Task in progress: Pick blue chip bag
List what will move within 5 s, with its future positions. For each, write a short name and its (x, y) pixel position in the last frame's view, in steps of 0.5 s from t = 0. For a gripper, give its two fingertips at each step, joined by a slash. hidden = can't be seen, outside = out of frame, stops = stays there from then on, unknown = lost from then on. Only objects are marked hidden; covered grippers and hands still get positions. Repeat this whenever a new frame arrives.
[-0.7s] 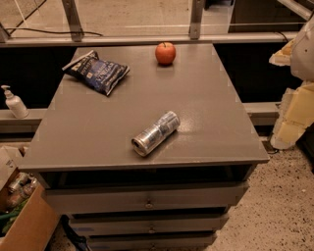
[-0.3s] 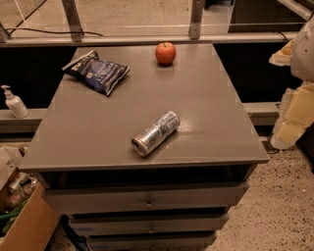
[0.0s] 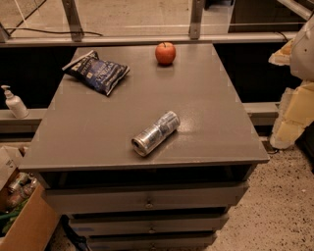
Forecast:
robot gripper: (278, 145)/(270, 60) (261, 136)/(250, 58) (238, 127)/(224, 58) (211, 118)/(196, 55) (184, 108)/(171, 47) (166, 101)/(156, 41) (163, 98)/(155, 38) (143, 95)/(142, 40) (128, 96)/(133, 49) (115, 97)/(126, 57) (108, 94)/(123, 57)

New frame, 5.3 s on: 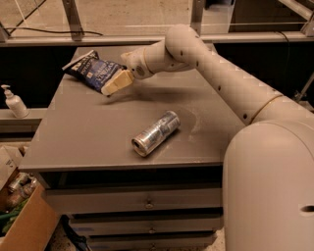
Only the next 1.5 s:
blue chip bag: (97, 73) (91, 73) (92, 70) (94, 67)
robot gripper: (104, 92)/(122, 56) (101, 85)/(112, 63) (102, 80)/(108, 66) (105, 75)/(108, 67)

